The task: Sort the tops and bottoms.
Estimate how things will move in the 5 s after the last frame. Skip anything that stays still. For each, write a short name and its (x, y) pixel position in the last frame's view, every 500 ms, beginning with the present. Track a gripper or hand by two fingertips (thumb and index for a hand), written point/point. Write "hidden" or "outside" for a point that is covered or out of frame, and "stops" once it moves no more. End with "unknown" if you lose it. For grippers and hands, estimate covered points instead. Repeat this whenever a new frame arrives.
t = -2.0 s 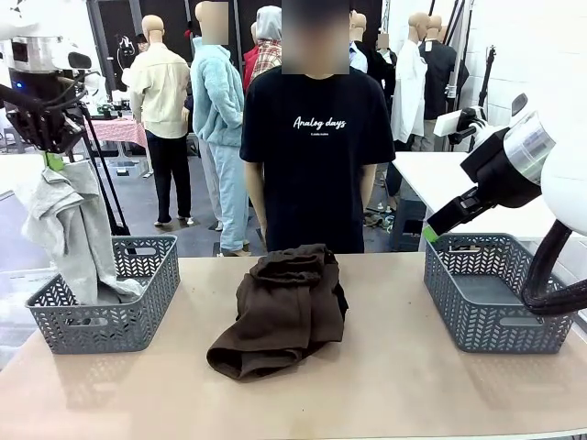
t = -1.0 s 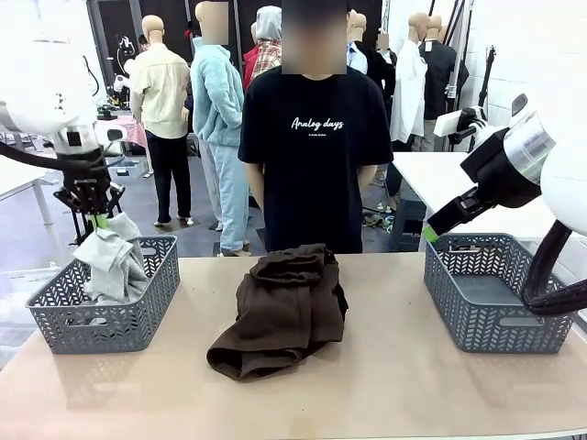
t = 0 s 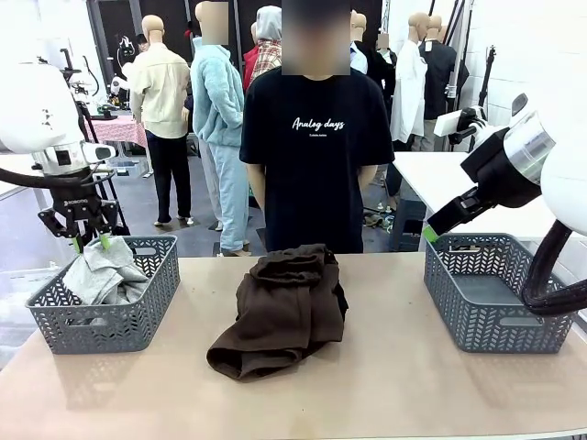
light grey garment: (106, 281) (106, 294) stops
robot's left gripper: (105, 249)/(82, 251) (114, 239)/(73, 245) (116, 240)/(71, 246) (116, 240)/(71, 246) (116, 240)/(71, 246) (115, 239)/(71, 245) (148, 164)/(110, 175) (165, 177)/(130, 191) (175, 188)/(144, 197) (185, 211)/(159, 212) (184, 212)/(158, 213)

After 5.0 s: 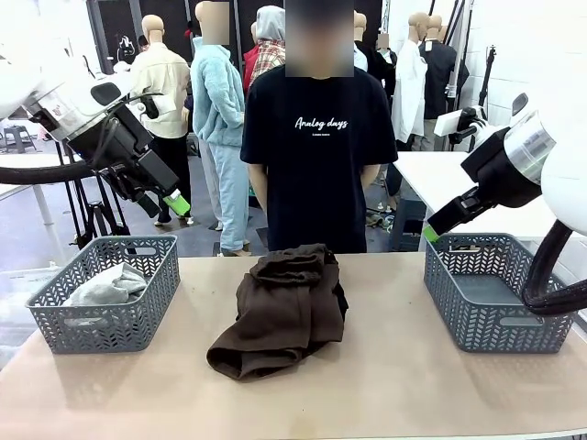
robot's right gripper: (466, 217)/(428, 235) (443, 202)/(410, 216) (398, 203)/(371, 213) (400, 197)/(372, 208) (382, 201)/(358, 213) (337, 231)/(321, 243) (317, 237)/(306, 248) (310, 249)/(300, 261) (309, 272)/(303, 286) (303, 272)/(298, 290) (297, 255)/(291, 276)

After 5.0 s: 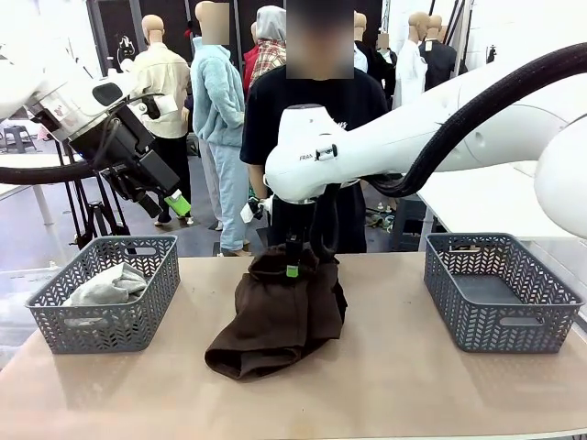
dark brown trousers: (278, 312) (279, 312) (279, 313) (279, 313) (278, 302) (276, 284) (275, 267) (281, 224) (293, 164) (289, 154) (291, 151)
robot's right gripper: (297, 255)/(291, 276) (305, 266)/(298, 287) (305, 271)/(299, 288) (303, 273)/(300, 280) (301, 273)/(299, 278) (298, 220)/(296, 226) (289, 119)/(287, 128) (292, 130)/(290, 138) outside/(313, 10) outside outside

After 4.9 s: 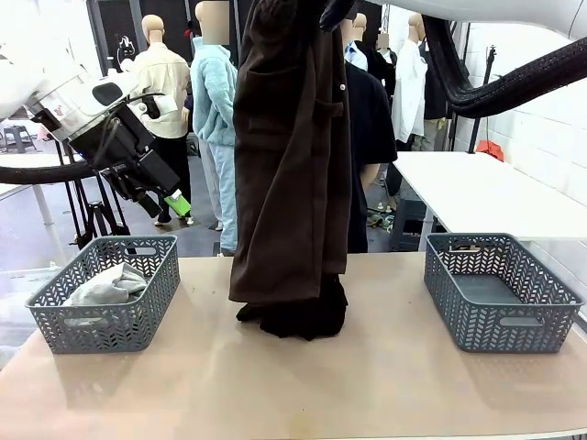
dark brown trousers: (291, 150) (291, 151) (291, 151) (291, 151) (291, 151) (291, 151) (291, 149) (353, 80) (382, 68) (399, 75) (429, 87)
hand on the right: outside outside outside outside outside (477, 177)/(489, 194) (473, 179)/(486, 197) (466, 168)/(479, 185) (466, 166)/(477, 184) (467, 168)/(478, 187) (459, 174)/(469, 191)

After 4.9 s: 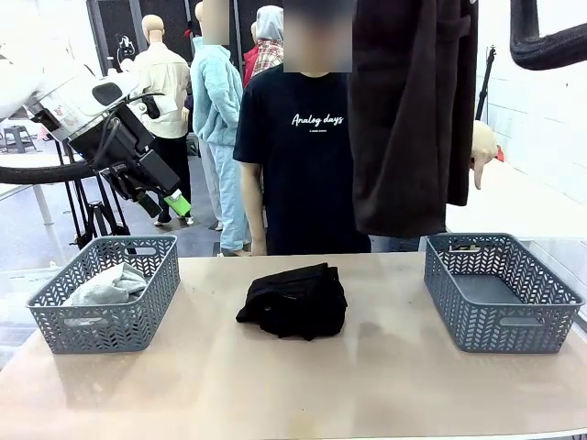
dark brown trousers: (413, 81) (494, 113) (527, 126) (512, 120) (508, 139) (513, 164) (511, 183) (508, 193) (498, 212) (486, 233) (486, 238)
hand on the right: (468, 170)/(479, 189) (422, 191)/(430, 201) (383, 227)/(387, 233) (368, 247)/(371, 253) outside outside outside outside outside outside outside
robot's right gripper: outside outside outside outside outside outside (582, 70)/(573, 71) (584, 55)/(575, 56) (547, 140)/(541, 138) (523, 177)/(518, 175) (527, 176)/(521, 174)

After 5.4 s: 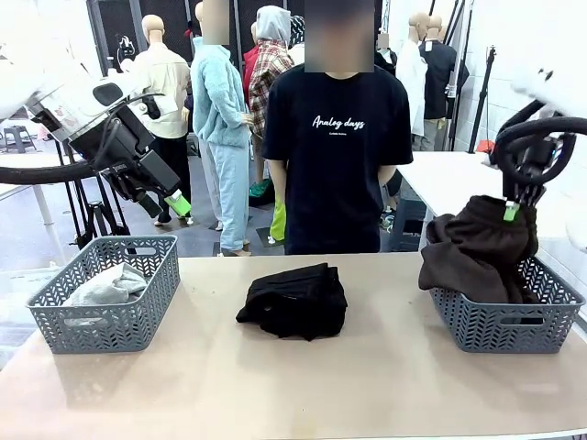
dark brown trousers: (482, 260) (480, 267) (478, 273) stops
robot's right gripper: (516, 227)/(511, 225) (498, 263)/(493, 261) (494, 267)/(490, 266) (497, 265)/(488, 266) (503, 231)/(486, 235) (503, 225)/(486, 230) (504, 225)/(486, 230) (504, 225)/(486, 230) (508, 224)/(490, 230) (493, 222)/(488, 245) (512, 191)/(499, 221)

